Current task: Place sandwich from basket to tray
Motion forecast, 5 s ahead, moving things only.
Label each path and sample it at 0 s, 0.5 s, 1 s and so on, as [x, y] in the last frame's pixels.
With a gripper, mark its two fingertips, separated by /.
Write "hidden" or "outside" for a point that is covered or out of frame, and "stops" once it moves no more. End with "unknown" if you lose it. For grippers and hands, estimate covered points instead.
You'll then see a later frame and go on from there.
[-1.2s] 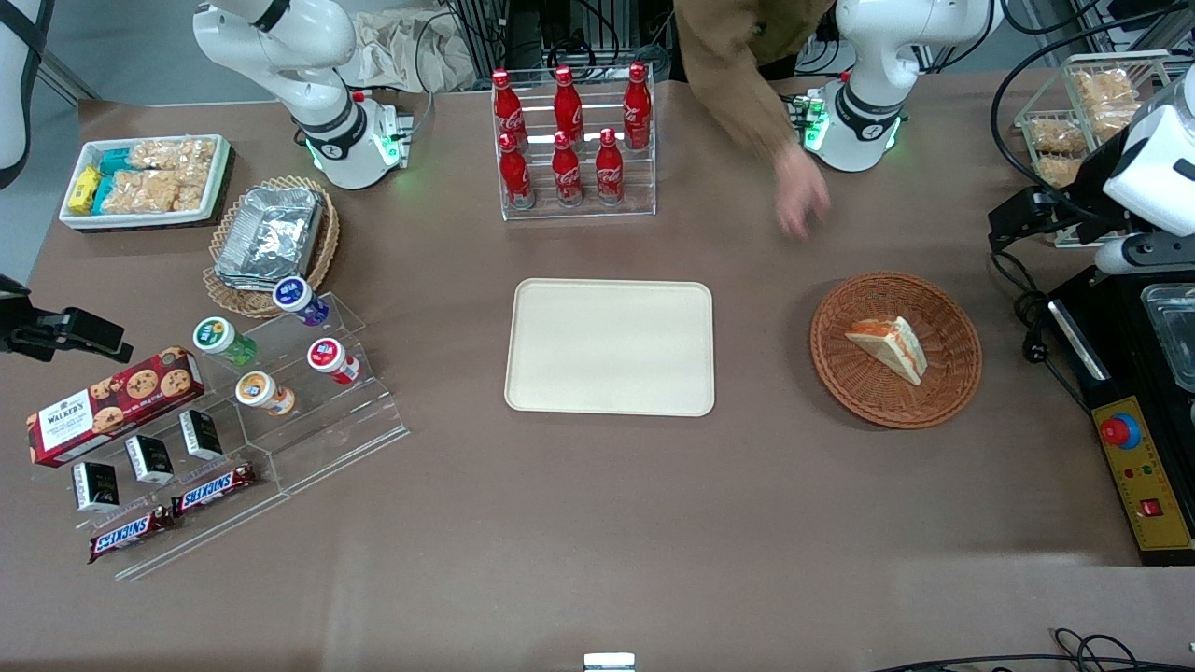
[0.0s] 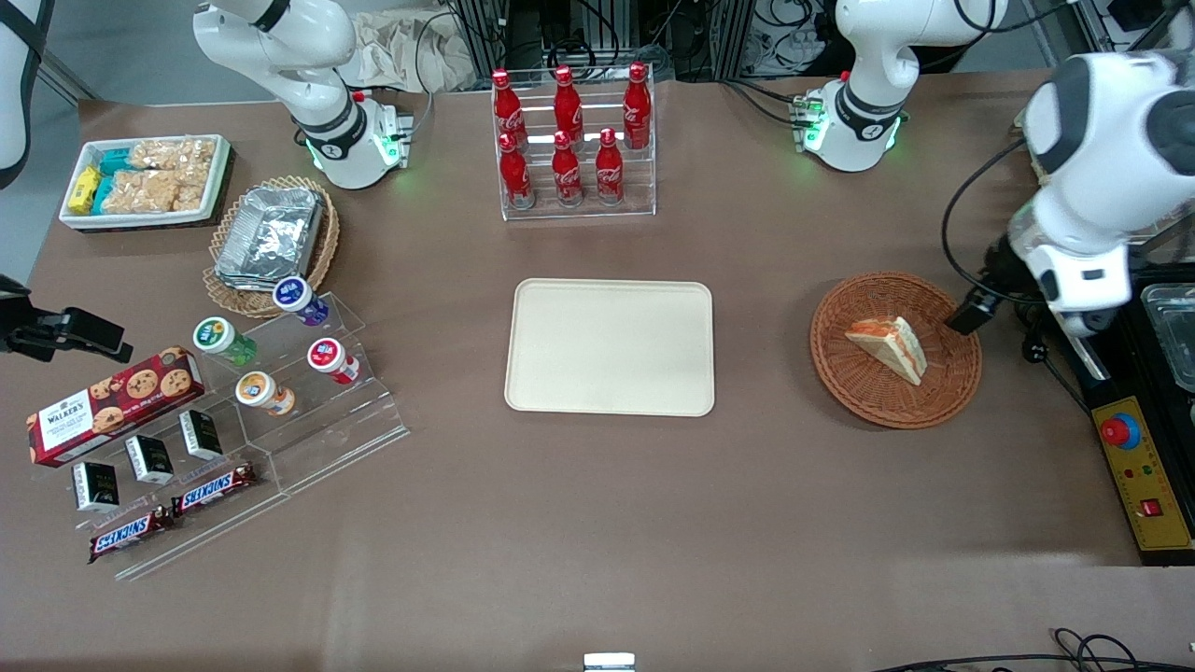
wrapped triangular sandwich: [891, 345] [891, 345] [891, 345] [891, 345] [891, 345] [892, 344] [899, 312] [805, 288] [715, 329] [690, 351] [684, 358]
gripper: [958, 327]/[990, 281] [924, 333]/[942, 288] [900, 350]/[914, 308] [887, 356]/[900, 316] [884, 350]/[890, 327] [879, 351]/[884, 337] [902, 309]/[910, 295] [798, 258]/[813, 250] [689, 308]/[703, 305] [684, 335]/[696, 332] [672, 344]/[687, 341]

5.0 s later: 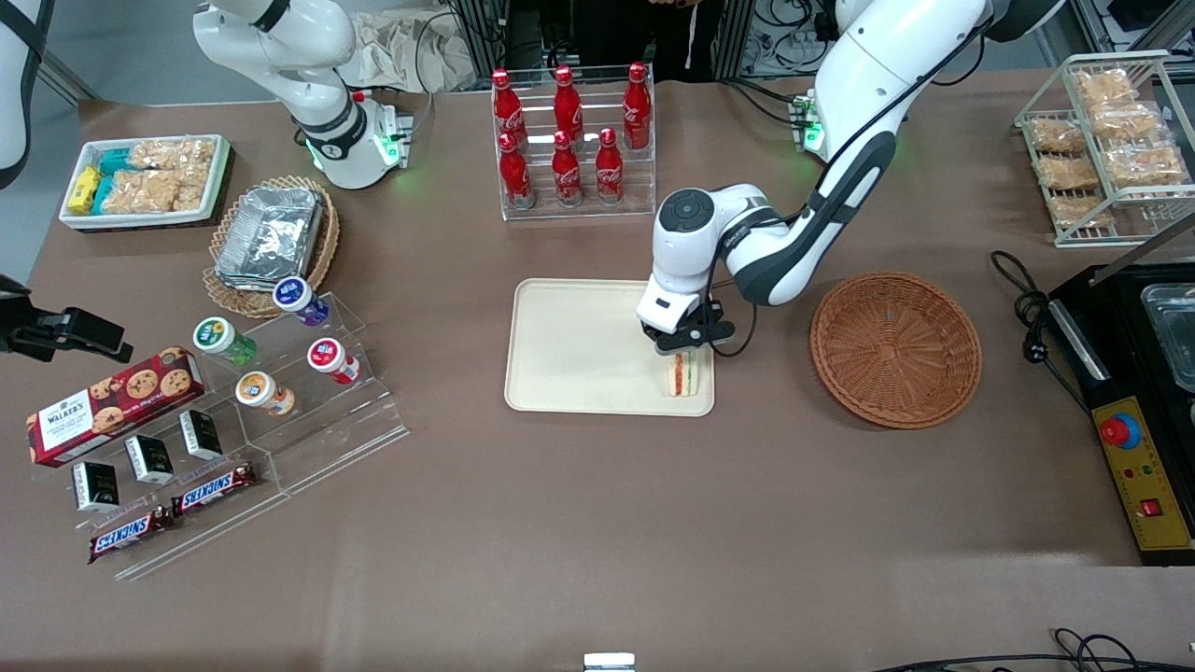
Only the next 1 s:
gripper: [670, 345]/[688, 341] [655, 361]/[702, 343] [728, 336]/[784, 305]

